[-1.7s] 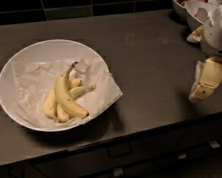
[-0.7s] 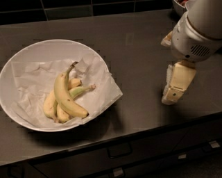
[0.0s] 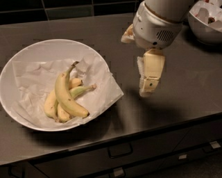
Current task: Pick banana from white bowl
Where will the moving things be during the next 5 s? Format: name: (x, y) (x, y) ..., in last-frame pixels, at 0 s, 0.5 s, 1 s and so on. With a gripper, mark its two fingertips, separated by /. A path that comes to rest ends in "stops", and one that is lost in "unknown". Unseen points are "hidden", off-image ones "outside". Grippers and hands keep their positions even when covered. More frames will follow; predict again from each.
robot gripper: (122, 41)/(143, 96) (121, 39)/(146, 95) (106, 36)/(141, 90) (86, 33)/(132, 84) (73, 31)/(124, 80) (59, 30)/(117, 76) (33, 32)/(101, 70) (14, 39)/(90, 69) (23, 54)/(96, 76) (17, 51)/(91, 75) (19, 56)/(91, 81)

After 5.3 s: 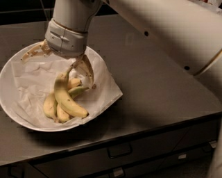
robot gripper: (22, 62)/(91, 88) (22, 74)/(87, 96) (27, 87)/(79, 100) (32, 89)/(76, 100) (37, 88)/(76, 100) (42, 86)/(80, 98) (44, 84)/(83, 97) (44, 84)/(83, 95) stops

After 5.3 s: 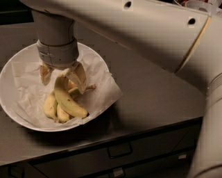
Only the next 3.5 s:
yellow banana: (66, 94) (66, 94) (66, 94) (66, 94) (66, 95) (67, 95) (68, 94) (71, 91)
robot gripper: (45, 85)/(82, 94) (47, 87)/(80, 94) (49, 88)/(78, 94) (51, 89)/(75, 94) (53, 90)/(73, 94) (55, 90)/(72, 94) (56, 87)/(73, 91) (59, 82)/(76, 87)

